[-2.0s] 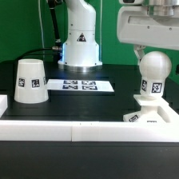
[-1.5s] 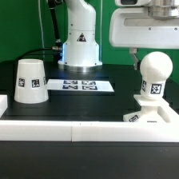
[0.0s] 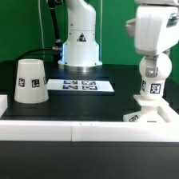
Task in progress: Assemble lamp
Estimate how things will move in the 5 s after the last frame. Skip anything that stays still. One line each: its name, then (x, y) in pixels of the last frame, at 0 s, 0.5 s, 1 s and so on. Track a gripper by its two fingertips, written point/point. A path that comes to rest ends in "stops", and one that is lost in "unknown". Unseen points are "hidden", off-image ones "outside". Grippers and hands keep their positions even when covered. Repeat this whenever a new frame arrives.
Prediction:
white lamp bulb: (155, 74) (155, 74) (154, 74) (150, 74) (151, 74) (151, 74) (152, 75) (153, 75) stops
white lamp base: (149, 113) (149, 113) (148, 113) (145, 113) (147, 113) (148, 113) stops
gripper: (151, 75)/(161, 69) (159, 78)/(154, 70) (161, 78)/(153, 72) (148, 78)/(150, 73) (144, 76)/(159, 74) (140, 75)/(164, 74) (135, 75)/(165, 77) (138, 74)/(168, 78) (142, 73)/(167, 79) (151, 73)/(163, 80) (154, 73)/(159, 81)

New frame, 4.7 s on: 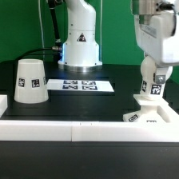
gripper: (151, 73)/(159, 81) (154, 73)/(161, 82) (146, 72)/(169, 80) (139, 74)/(172, 79) (136, 74)/(172, 74) (137, 77)/(168, 74) (144, 78)/(163, 71) (150, 78)/(158, 70) (150, 77)/(157, 70) (145, 76)/(164, 72) (141, 75)/(168, 73)

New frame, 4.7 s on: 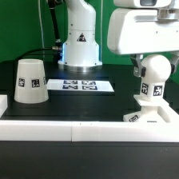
white lamp bulb: (155, 76) (155, 76) (155, 76) (156, 75) (157, 75) (159, 75) (159, 73) (149, 72) (139, 73) stops
white lamp base: (149, 113) (149, 113) (149, 113) (149, 113) (149, 112) (150, 112) (148, 110) (141, 110) (135, 111) stops
gripper: (143, 75)/(167, 73) (141, 74)/(169, 74) (140, 73)/(171, 75) (143, 71)/(170, 76) (148, 70)/(167, 77) (153, 70)/(162, 77) (160, 68)/(159, 75) (162, 67)/(159, 75) (162, 67)/(162, 75) (161, 62)/(177, 69) (154, 60)/outside

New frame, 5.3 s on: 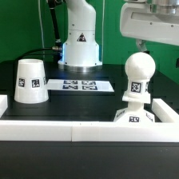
gripper: (148, 60)/(177, 66) (144, 61)/(175, 67) (119, 59)/(151, 61) (99, 60)/(131, 61) (53, 58)/(84, 60) (41, 58)/(71, 60) (30, 56)/(60, 57) (30, 59)/(58, 60) (30, 64)/(57, 65) (34, 65)/(53, 66) (44, 68)/(46, 68)

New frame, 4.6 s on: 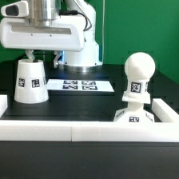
white lamp base: (135, 111) (135, 111) (135, 111) (135, 111) (135, 111) (135, 111) (135, 111) (135, 111) (136, 112) (135, 112) (130, 112)
white lamp shade: (31, 82) (32, 80) (49, 66) (65, 53) (81, 41) (98, 29) (117, 18) (141, 32) (144, 54) (139, 66) (133, 77)
gripper: (34, 66)/(53, 67) (44, 68)/(46, 68) (52, 62)/(53, 62) (77, 39)/(79, 39) (84, 30)/(86, 30) (100, 22)/(102, 22) outside (159, 12)/(162, 12) (165, 35)/(168, 35) (157, 48)/(160, 48) (155, 54)/(157, 53)

